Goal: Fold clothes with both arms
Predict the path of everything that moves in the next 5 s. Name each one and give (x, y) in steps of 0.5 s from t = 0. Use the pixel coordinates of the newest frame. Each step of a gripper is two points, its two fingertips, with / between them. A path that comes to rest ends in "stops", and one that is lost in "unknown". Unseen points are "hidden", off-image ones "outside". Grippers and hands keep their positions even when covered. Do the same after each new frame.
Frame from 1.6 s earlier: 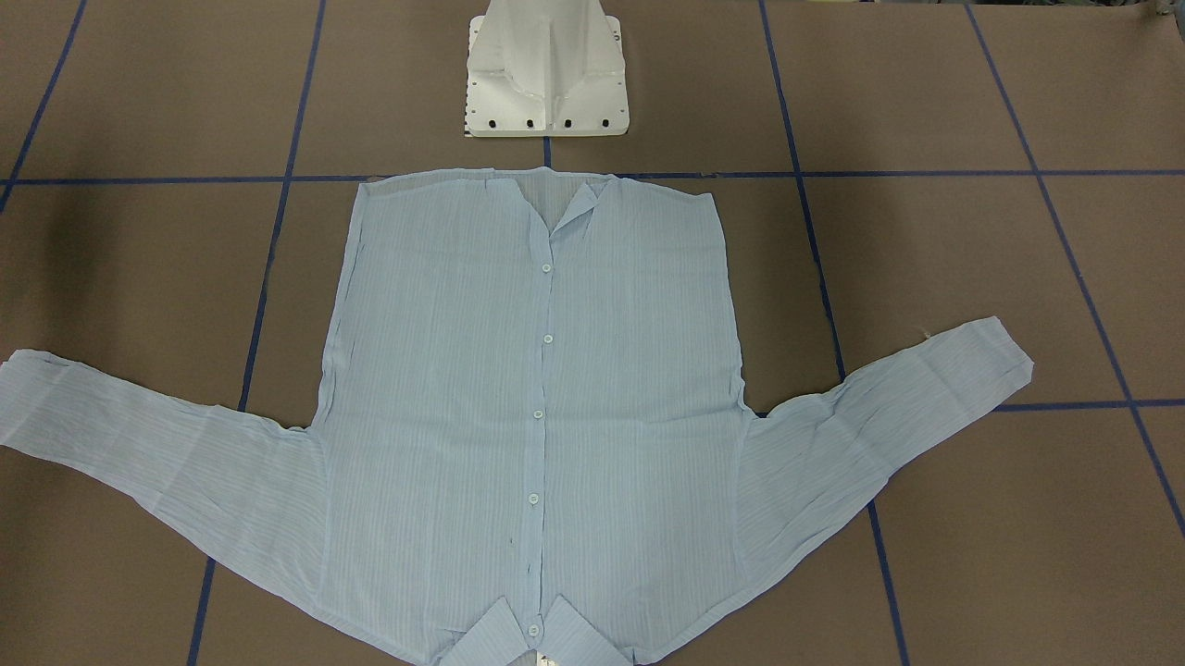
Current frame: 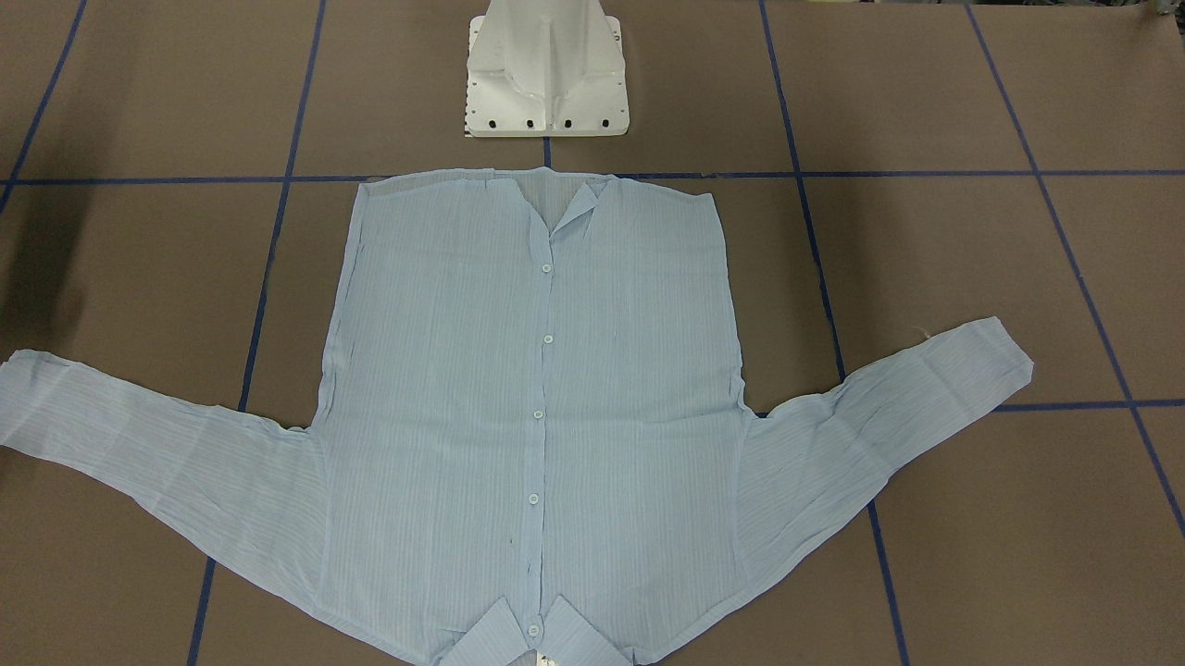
light blue button-up shirt: (528, 426) (528, 426) (528, 426) (528, 426) (540, 427) (555, 429) (566, 428) (574, 426) stops
robot's left gripper: outside outside outside outside outside outside outside outside outside outside outside/(1158, 309)
robot's right gripper: outside (16, 393)/outside (15, 397)/outside (0, 402)/outside outside (122, 492)/(122, 492) (384, 482)/(384, 482) (549, 438)/(548, 438) (626, 412)/(617, 415) (654, 406)/(588, 412) (478, 484)/(394, 486)

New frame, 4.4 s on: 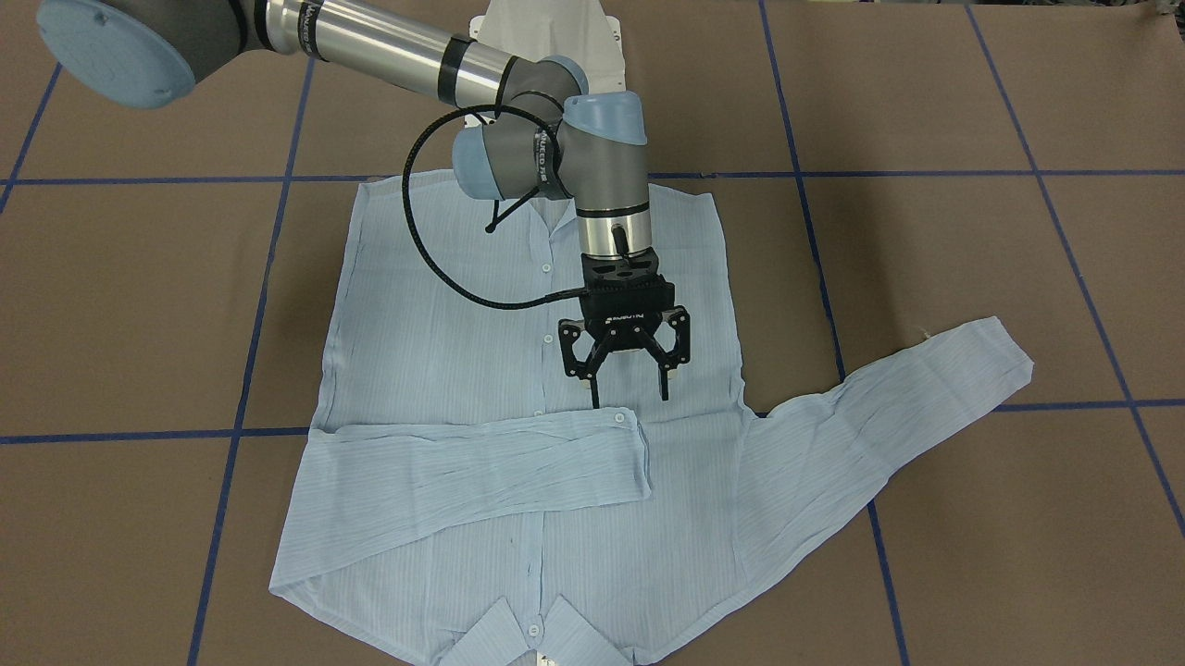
light blue button-up shirt: (581, 424) (581, 424) (581, 424) (581, 424) (581, 424) (581, 424) (581, 424) (580, 425) (575, 426) (559, 427) (548, 426)
robot's left gripper: outside outside/(1179, 304) (1117, 352)/(1064, 345) (1021, 353)/(974, 351) (1014, 331)/(972, 331) (1010, 322)/(971, 322) (999, 324)/(972, 323) (987, 325)/(986, 325) (954, 339)/(953, 338) (839, 380)/(838, 380) (659, 398)/(658, 397)
robot's right gripper: (658, 401)/(598, 408) (524, 473)/(442, 475) (219, 497)/(122, 502) (118, 467)/(19, 474) (110, 461)/(12, 468) (107, 461)/(11, 470) (106, 461)/(10, 470) (107, 462)/(11, 469) (107, 460)/(12, 468) (110, 459)/(14, 467) (117, 457)/(22, 465)

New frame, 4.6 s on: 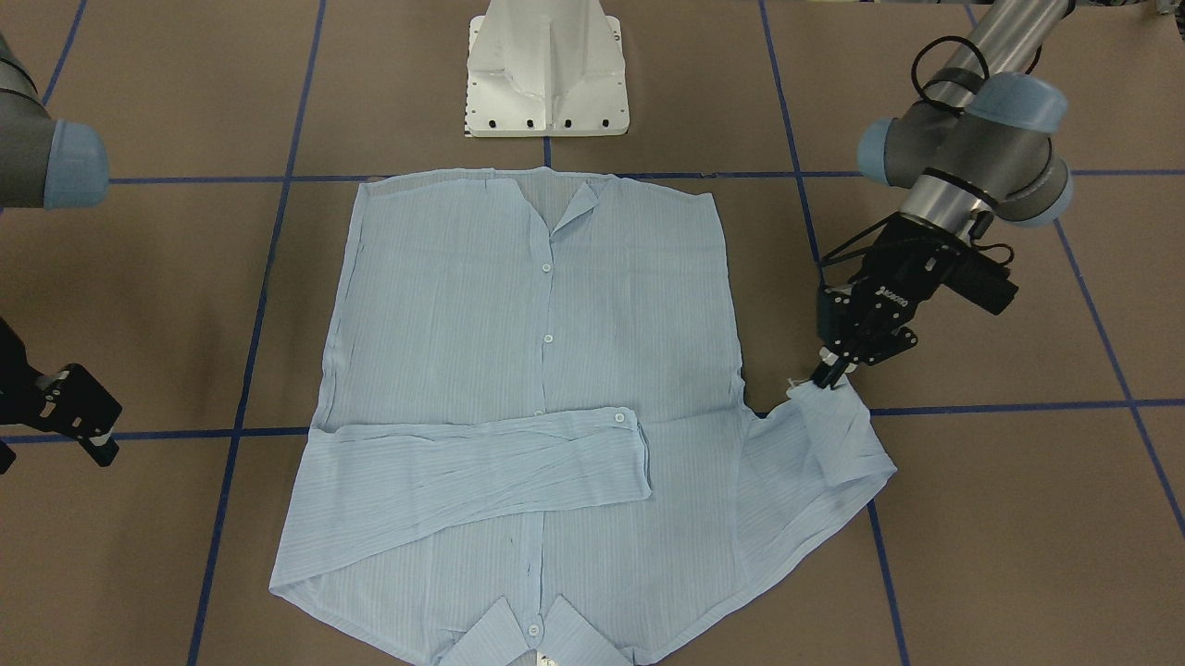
light blue button-up shirt: (557, 427) (547, 426) (538, 426) stops
robot's left gripper: (819, 386)/(818, 386) (640, 397)/(639, 396) (532, 382)/(531, 382) (481, 366)/(480, 365) (469, 356)/(451, 351) (551, 339)/(487, 321) (659, 293)/(595, 269) (746, 234)/(686, 218) (733, 200)/(681, 194) (714, 195)/(684, 193) (701, 199)/(694, 199)
robot's right gripper: (110, 459)/(15, 466) (118, 457)/(23, 465) (125, 456)/(31, 464) (134, 454)/(43, 461) (148, 451)/(57, 458) (226, 438)/(144, 442) (349, 316)/(281, 318) (404, 197)/(343, 195) (410, 185)/(350, 183) stops

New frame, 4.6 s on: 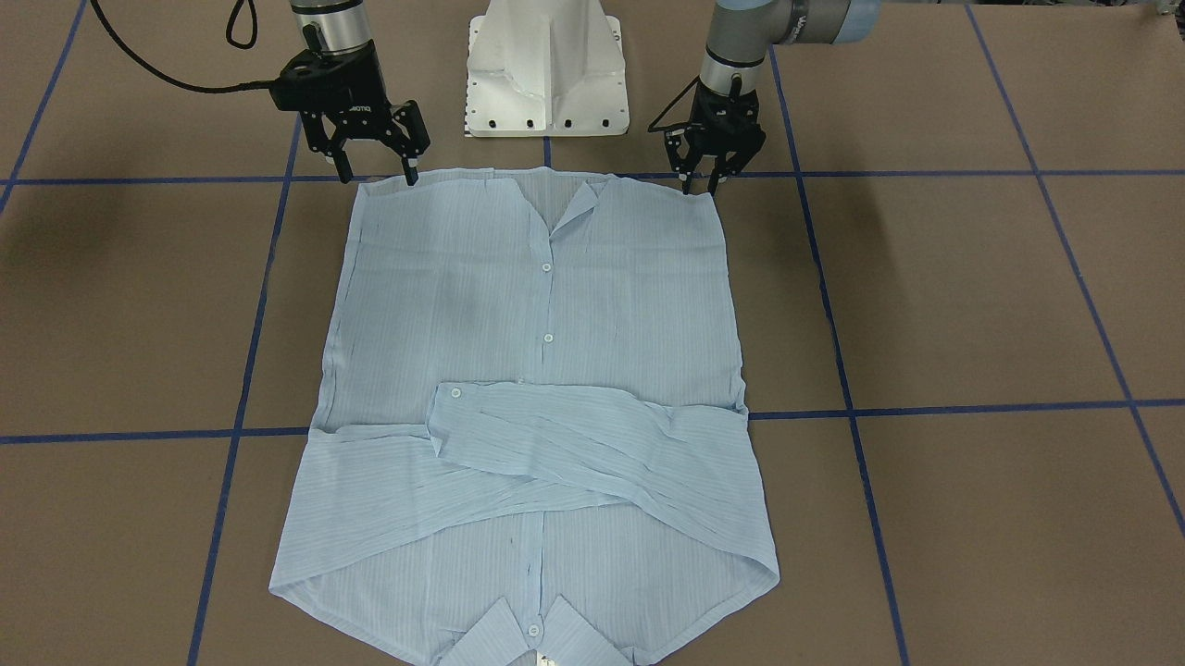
robot's left gripper: (710, 195)/(683, 193) (703, 200)/(697, 200) (722, 204)/(702, 204) (724, 204)/(698, 204) (710, 207)/(707, 207) (708, 208)/(708, 208) (707, 207)/(707, 207) stops
robot's right gripper: (412, 184)/(351, 182) (413, 184)/(353, 182) (415, 184)/(355, 182) (415, 185)/(354, 183) (412, 186)/(352, 184) (391, 195)/(332, 194) (361, 195)/(309, 193) (375, 183)/(334, 182) (392, 191)/(353, 191) (387, 197)/(353, 196) (369, 200)/(368, 200)

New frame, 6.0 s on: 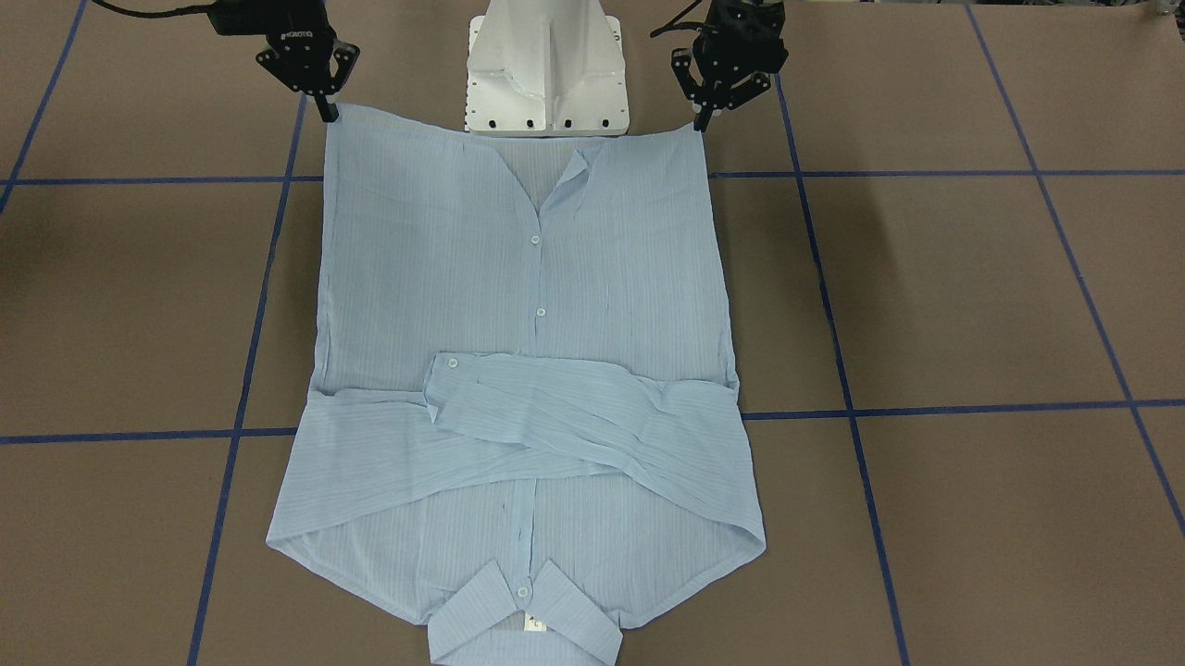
light blue button-up shirt: (522, 381) (524, 295) (523, 319) (521, 360) (521, 386) (523, 388) stops
robot's left gripper: (698, 130)/(698, 130) (702, 35)/(701, 35) (725, 124)/(725, 124) (755, 273)/(755, 273) (746, 386)/(745, 386) (747, 458)/(747, 458) (747, 469)/(746, 469) (745, 463)/(729, 462) (768, 401)/(703, 378) (786, 344)/(727, 325) (745, 317)/(695, 302)
robot's right gripper: (334, 122)/(333, 122) (343, 36)/(343, 36) (359, 70)/(359, 70) (354, 183)/(353, 183) (313, 325)/(313, 325) (290, 425)/(289, 425) (290, 432)/(289, 432) (316, 426)/(292, 419) (347, 399)/(275, 386) stops

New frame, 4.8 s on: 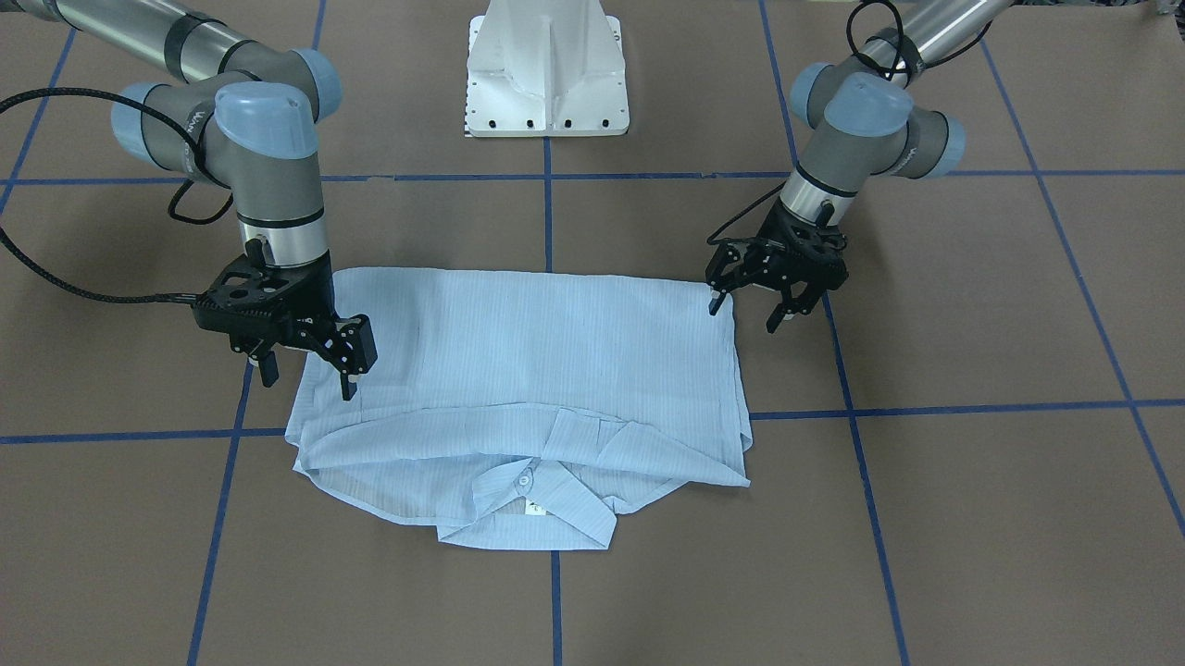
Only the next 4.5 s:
light blue button-up shirt: (528, 392) (528, 392) (540, 399) (581, 425) (622, 450) (648, 469) (674, 489) stops
robot's left gripper: (756, 323)/(703, 306) (728, 310)/(689, 298) (705, 304)/(703, 304) (761, 353)/(760, 353) (835, 489)/(833, 489) (889, 607)/(887, 607) (931, 587)/(870, 571) (941, 551)/(859, 530) (929, 543)/(850, 523) (928, 542)/(849, 522)
robot's right gripper: (348, 396)/(276, 384) (348, 397)/(276, 384) (350, 397)/(278, 384) (353, 396)/(282, 384) (374, 390)/(302, 380) (412, 376)/(340, 369) (466, 390)/(396, 381) (529, 454)/(468, 432) (538, 490)/(485, 469) (540, 502)/(492, 483)

